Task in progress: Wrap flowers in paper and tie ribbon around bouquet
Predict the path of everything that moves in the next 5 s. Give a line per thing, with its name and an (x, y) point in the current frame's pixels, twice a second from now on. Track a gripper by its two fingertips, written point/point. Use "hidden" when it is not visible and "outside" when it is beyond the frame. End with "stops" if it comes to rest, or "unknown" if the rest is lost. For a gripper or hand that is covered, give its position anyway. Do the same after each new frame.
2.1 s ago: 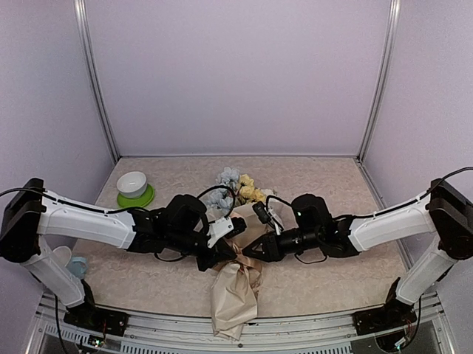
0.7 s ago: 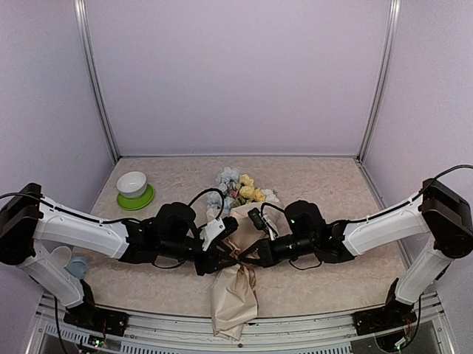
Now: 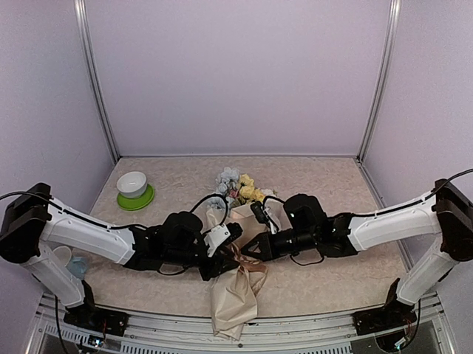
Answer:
robot's left gripper: (234, 257)/(238, 265) (247, 219)/(252, 230) (241, 249)/(244, 260) (243, 250)/(244, 251) (240, 250)/(240, 250) (239, 254)/(239, 254) (239, 260)/(240, 263) (237, 265)/(239, 271) (237, 264)/(239, 276) (237, 265)/(239, 277) (237, 251)/(239, 265)
robot's right gripper: (241, 251)/(242, 251) (254, 248)/(257, 248) (258, 267)/(262, 266) (252, 267)/(255, 266) (243, 271)/(244, 270) (239, 262)/(240, 262) (236, 256)/(237, 256) (247, 263)/(248, 263) (244, 252)/(245, 251) (244, 263)/(245, 263) (245, 265)/(246, 265)

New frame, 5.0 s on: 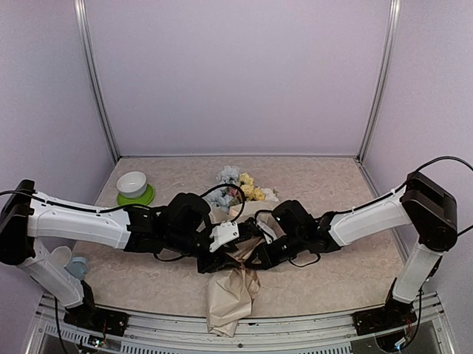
robot's left gripper: (237, 251)/(239, 265) (225, 246)/(228, 261) (229, 246)/(231, 263) (230, 245)/(232, 259) (232, 249)/(233, 255) (235, 252)/(235, 252) (233, 254)/(233, 255) (230, 252)/(230, 252) (230, 243)/(233, 257) (231, 246)/(233, 265) (234, 248)/(233, 268)
robot's right gripper: (245, 265)/(246, 265) (239, 240)/(240, 240) (240, 250)/(241, 249) (238, 256)/(239, 255) (237, 259)/(237, 259) (240, 261)/(240, 261) (240, 241)/(240, 241) (236, 255)/(237, 255) stops

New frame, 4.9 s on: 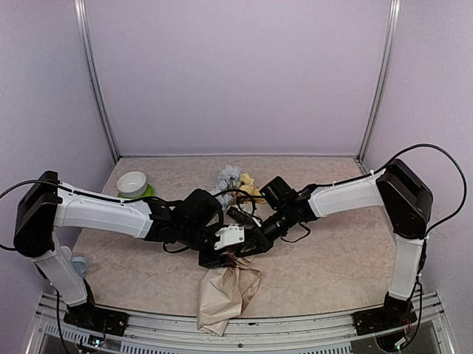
robot's left gripper: (235, 248)/(235, 265) (234, 254)/(233, 268) (233, 254)/(233, 258) (232, 253)/(232, 253) (231, 251)/(231, 252) (229, 252)/(230, 252) (229, 252)/(230, 253) (229, 251)/(230, 253) (228, 241)/(232, 251) (229, 239)/(231, 243) (227, 248)/(227, 248)

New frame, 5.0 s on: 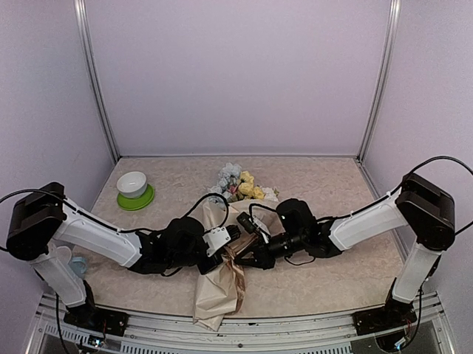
tan satin ribbon: (235, 267) (233, 268) (231, 269) (231, 269) (231, 269) (230, 269) (230, 269) (229, 268) (226, 266) stops
robot's left gripper: (227, 248)/(227, 248) (225, 247)/(225, 248) (224, 245)/(224, 245) (224, 245)/(224, 245) (222, 245)/(223, 245) (222, 246)/(222, 247) (220, 245)/(223, 250) (221, 245)/(228, 263) (196, 243)/(210, 255) (197, 257)/(203, 261) (190, 253)/(190, 253)
robot's right gripper: (235, 262)/(236, 261) (247, 246)/(248, 243) (227, 244)/(229, 242) (226, 250)/(230, 247) (226, 249)/(226, 249) (224, 252)/(227, 250) (226, 251)/(226, 251) (228, 250)/(228, 250) (228, 249)/(229, 249) (228, 247)/(229, 247) (237, 253)/(237, 253)

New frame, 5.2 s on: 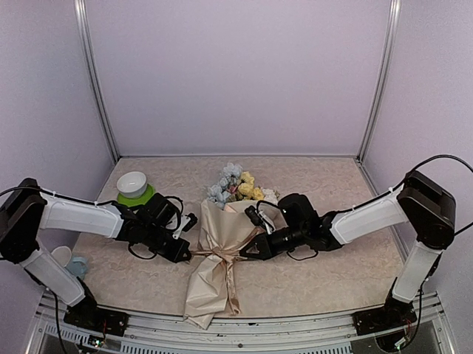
paper-wrapped flower bouquet: (226, 239) (228, 239) (229, 239) (229, 239) (229, 239) (230, 239) (232, 235) stops
tan satin ribbon: (223, 264) (227, 264) (229, 262) (228, 259) (230, 260) (231, 261) (232, 256) (232, 253) (231, 254) stops
robot's left gripper: (189, 257)/(189, 257) (189, 257)/(189, 257) (194, 258)/(194, 258) (197, 258)/(197, 258) (201, 257)/(201, 257) (199, 253)/(199, 253) (196, 253)/(197, 253) (192, 255)/(199, 256) (186, 251)/(198, 257) (199, 256)/(199, 256) (191, 255)/(191, 255)
robot's right gripper: (241, 254)/(241, 254) (255, 268)/(255, 268) (233, 233)/(233, 233) (241, 226)/(242, 226) (260, 271)/(260, 270) (271, 270)/(271, 270) (274, 257)/(274, 257) (272, 256)/(273, 256) (269, 257)/(269, 257) (269, 257)/(270, 257) (273, 256)/(273, 256)

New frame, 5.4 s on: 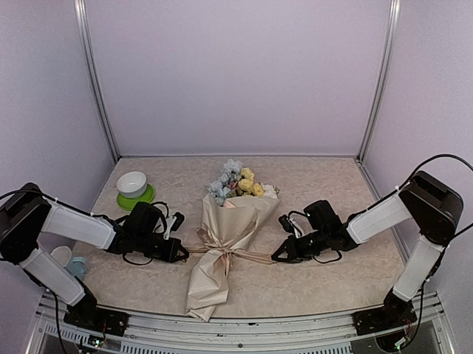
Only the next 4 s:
robot's left gripper: (187, 254)/(187, 254) (181, 222)/(194, 228) (240, 262)/(250, 277) (230, 263)/(235, 271) (229, 261)/(230, 261) (228, 258)/(228, 258) (204, 243)/(204, 243) (173, 252)/(173, 252) (171, 271)/(173, 271)
robot's right gripper: (274, 258)/(274, 258) (263, 248)/(263, 248) (263, 247)/(263, 247) (261, 246)/(261, 246) (261, 246)/(261, 246) (258, 244)/(263, 244) (234, 209)/(240, 207) (224, 224)/(228, 223) (240, 235)/(247, 234)

